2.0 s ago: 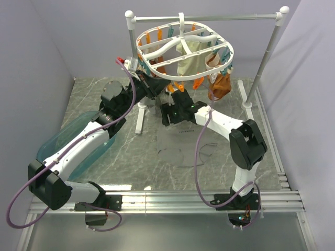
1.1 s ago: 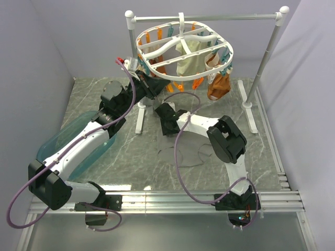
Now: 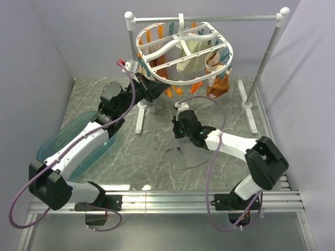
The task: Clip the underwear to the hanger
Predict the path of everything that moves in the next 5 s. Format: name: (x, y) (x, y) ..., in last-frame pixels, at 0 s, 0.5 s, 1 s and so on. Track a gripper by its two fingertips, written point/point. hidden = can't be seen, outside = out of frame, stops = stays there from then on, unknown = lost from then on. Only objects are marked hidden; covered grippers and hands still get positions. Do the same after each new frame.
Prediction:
gray underwear: (189, 152) (190, 148) (186, 144) (179, 153) (177, 151) (178, 149) (178, 149) (179, 148) (181, 144) (180, 140) (179, 135)
robot's right gripper: (174, 129)/(174, 129) (179, 127)/(179, 127) (180, 124)/(180, 124) (156, 151)/(157, 147) (168, 151)/(169, 140) (162, 148)/(160, 135) (163, 156)/(160, 144) (164, 149)/(164, 149) (167, 132)/(167, 132) (170, 127)/(170, 127) (173, 118)/(173, 118)

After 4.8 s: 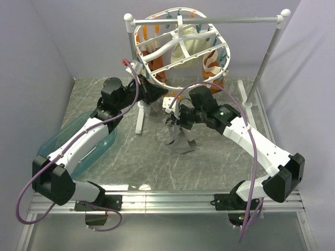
gray underwear: (180, 136) (178, 132) (175, 129) (174, 128) (174, 127) (174, 126) (175, 126) stops
robot's right gripper: (172, 122)/(172, 122) (173, 112)/(173, 112) (173, 115)/(173, 115) (170, 114)/(170, 114) (170, 114)/(170, 114) (170, 110)/(170, 110) (171, 110)/(171, 110) (172, 109)/(172, 109) (174, 110)/(174, 110) stops

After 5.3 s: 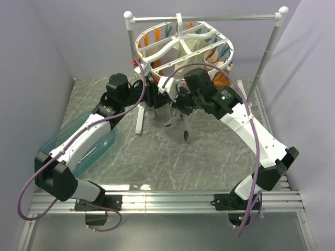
gray underwear: (176, 124) (166, 115) (160, 113) (155, 111) stops
robot's left gripper: (168, 94)/(173, 98) (166, 96)/(172, 101) (158, 97)/(165, 101) (152, 100)/(159, 105) (150, 114)/(155, 119) (156, 128)/(161, 136) (173, 133)/(176, 141) (173, 131)/(177, 141) (175, 109)/(181, 117) (180, 97)/(185, 102) (180, 90)/(189, 96)
robot's right gripper: (175, 106)/(175, 106) (172, 116)/(176, 106) (181, 122)/(187, 112) (190, 123)/(197, 116) (187, 122)/(195, 118) (189, 118)/(196, 116) (196, 113)/(203, 111) (201, 103)/(208, 100) (199, 99)/(206, 96) (194, 88)/(199, 86) (194, 86)/(202, 84)

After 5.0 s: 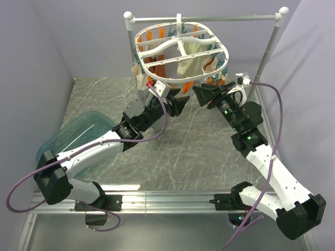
robot's left gripper: (180, 90)/(189, 96) (183, 88)/(189, 93) (185, 88)/(191, 93) (188, 90)/(190, 92) (188, 90)/(191, 92) (182, 88)/(192, 97) (175, 117)/(178, 130) (175, 136)/(175, 149) (178, 129)/(179, 142) (175, 118)/(176, 131) (172, 112)/(172, 126)
robot's right gripper: (194, 86)/(202, 84) (191, 86)/(201, 83) (188, 84)/(198, 82) (186, 83)/(195, 82) (187, 81)/(191, 80) (188, 81)/(189, 80) (188, 79)/(190, 79) (184, 82)/(186, 82) (180, 84)/(182, 83) stops

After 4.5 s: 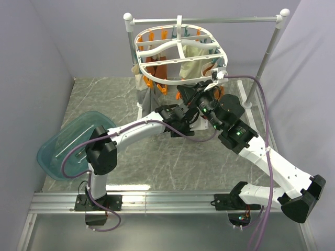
gray underwear: (152, 107) (151, 107) (151, 107) (151, 107) (154, 110) (155, 116) (153, 119) (151, 119) (151, 115) (154, 111) (153, 112)
robot's left gripper: (176, 118)/(177, 132) (172, 113)/(173, 127) (167, 108)/(167, 123) (162, 111)/(162, 118) (167, 134)/(167, 134) (166, 131)/(166, 131) (162, 130)/(162, 130) (161, 143)/(161, 144) (150, 138)/(150, 146) (152, 120)/(151, 133) (154, 117)/(150, 129)

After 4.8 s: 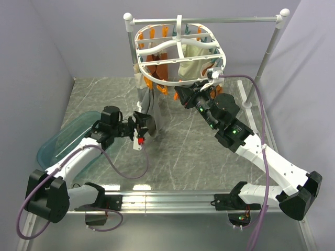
gray underwear: (152, 112) (154, 112) (155, 111) (156, 112) (157, 113) (158, 114) (159, 118) (159, 121) stops
robot's left gripper: (151, 117)/(148, 130) (157, 115)/(152, 125) (158, 120)/(153, 127) (158, 123)/(158, 123) (161, 119)/(161, 119) (165, 116)/(165, 116) (167, 115)/(167, 115) (167, 112)/(167, 112) (167, 109)/(167, 109) stops
robot's right gripper: (177, 86)/(179, 85) (177, 86)/(179, 85) (178, 85)/(180, 85) (178, 85)/(180, 85) (176, 87)/(177, 87) (174, 89)/(176, 89) (173, 90)/(175, 90) (171, 92)/(173, 92) (170, 93)/(172, 93) stops

